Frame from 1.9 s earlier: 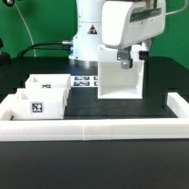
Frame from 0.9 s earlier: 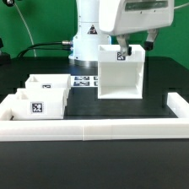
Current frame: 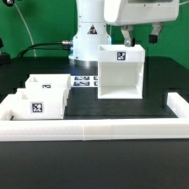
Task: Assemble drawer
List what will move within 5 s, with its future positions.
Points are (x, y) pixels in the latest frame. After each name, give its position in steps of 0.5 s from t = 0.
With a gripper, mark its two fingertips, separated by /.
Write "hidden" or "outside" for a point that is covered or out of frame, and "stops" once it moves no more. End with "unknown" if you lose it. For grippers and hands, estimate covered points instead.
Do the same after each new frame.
white drawer cabinet: (121, 72) (121, 72) (121, 72) (121, 72) (121, 72) (122, 72) (122, 72) (126, 76) (134, 86) (138, 90) (136, 88)
gripper: (132, 45)/(151, 43) (129, 41)/(153, 42) (129, 45)/(154, 46) (129, 50)/(155, 50) (131, 55)/(156, 55) (142, 55)/(146, 55) (143, 55)/(144, 55) (147, 59)/(148, 59) (155, 67)/(157, 67) (163, 69)/(164, 69) (165, 68)/(167, 68)

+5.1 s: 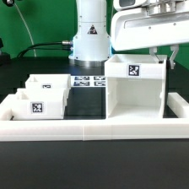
white drawer cabinet: (136, 88) (136, 87) (143, 86) (149, 86) (156, 85) (159, 89) (162, 92) stops
gripper: (165, 69)/(167, 69) (161, 67)/(163, 67) (163, 66)/(165, 66) (161, 67)/(162, 67) (165, 66)/(166, 66) (169, 71)/(170, 71) (173, 75)/(174, 75) (170, 76)/(177, 76) (167, 74)/(180, 74) (145, 50)/(164, 43) (133, 53)/(163, 47)

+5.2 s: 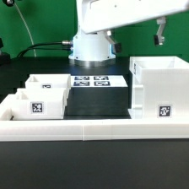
gripper: (121, 51)/(155, 45) (103, 52)/(137, 45) (78, 61)/(111, 58) (63, 73)/(94, 71) (56, 79)/(86, 78) (51, 93)/(80, 92) (50, 94)/(79, 93) (51, 100)/(80, 98) (51, 103)/(79, 101) (56, 102)/(70, 101) (62, 102)/(64, 102)

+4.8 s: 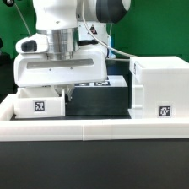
white drawer with knob: (41, 102) (42, 102) (46, 99) (50, 100) (60, 101) (71, 103) (81, 104) (92, 104) (92, 105) (104, 107) (108, 108)
gripper: (62, 102)/(64, 102) (62, 102)/(64, 102) (66, 97)/(68, 97) (67, 98)/(68, 98) (68, 98)/(70, 98) (73, 99)/(74, 98) (77, 99)/(77, 99) (86, 99)/(86, 98) (86, 99)/(86, 99) (96, 102)/(96, 101) (99, 102)/(99, 102)

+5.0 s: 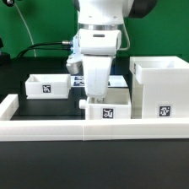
white drawer with knob: (108, 108) (109, 109) (111, 109) (113, 109) (115, 109) (117, 109) (120, 110) (120, 110) (118, 107) (119, 107) (122, 108)
gripper: (99, 102)/(99, 102) (98, 103)/(98, 103) (98, 105)/(98, 104) (100, 105)/(100, 104) (102, 105)/(102, 104) (102, 105)/(102, 104) (106, 105)/(106, 104) (105, 105)/(105, 104) (106, 103)/(106, 102) (105, 103)/(105, 102) (112, 105)/(112, 104)

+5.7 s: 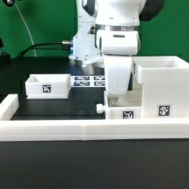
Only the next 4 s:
white drawer with knob: (127, 110) (127, 110) (127, 110) (127, 110) (127, 110) (130, 110) (142, 110) (154, 109) (157, 109)
gripper: (113, 105)/(112, 100) (113, 93)/(111, 84) (88, 90)/(88, 80) (76, 93)/(76, 82) (75, 104)/(76, 92) (95, 108)/(96, 95) (109, 107)/(111, 93) (120, 106)/(122, 92) (110, 104)/(113, 91)

